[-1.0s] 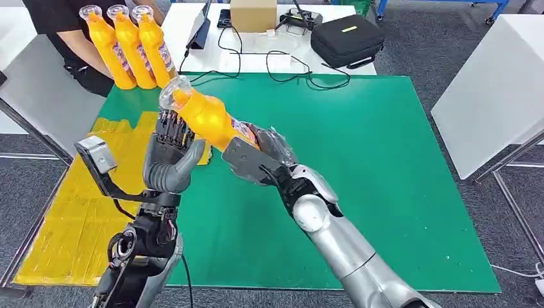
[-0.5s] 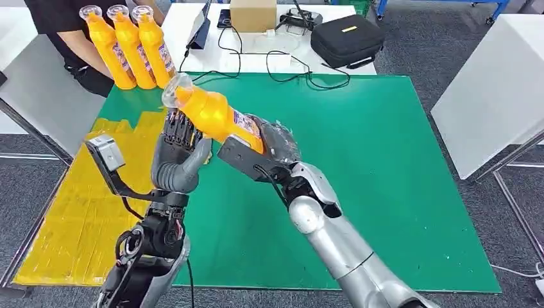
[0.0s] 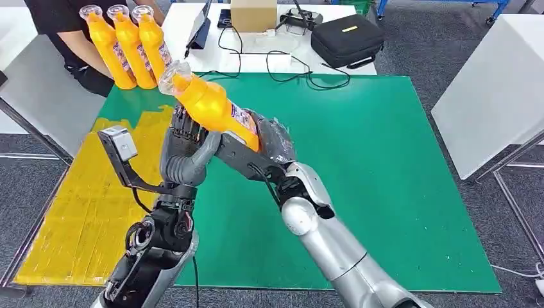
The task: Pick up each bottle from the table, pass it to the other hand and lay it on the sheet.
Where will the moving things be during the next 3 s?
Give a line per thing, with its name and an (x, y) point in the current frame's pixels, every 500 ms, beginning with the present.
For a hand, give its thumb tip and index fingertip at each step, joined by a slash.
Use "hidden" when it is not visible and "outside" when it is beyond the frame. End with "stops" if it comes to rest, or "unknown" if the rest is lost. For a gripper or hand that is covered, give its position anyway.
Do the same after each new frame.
orange juice bottle: (214, 110) (199, 124) (183, 137) (169, 140) (156, 134) (146, 160) (140, 175)
left robot hand: (215, 134)/(180, 106) (210, 138)/(181, 109) (204, 142)/(182, 112) (195, 140)/(171, 107) (184, 134)/(154, 98) (171, 164)/(162, 131) (164, 181)/(167, 151)
right robot hand: (230, 139)/(245, 111) (219, 152)/(231, 120) (207, 165)/(216, 129) (210, 171)/(217, 134) (222, 173)/(229, 136) (285, 165)/(281, 119) (323, 161)/(312, 109)

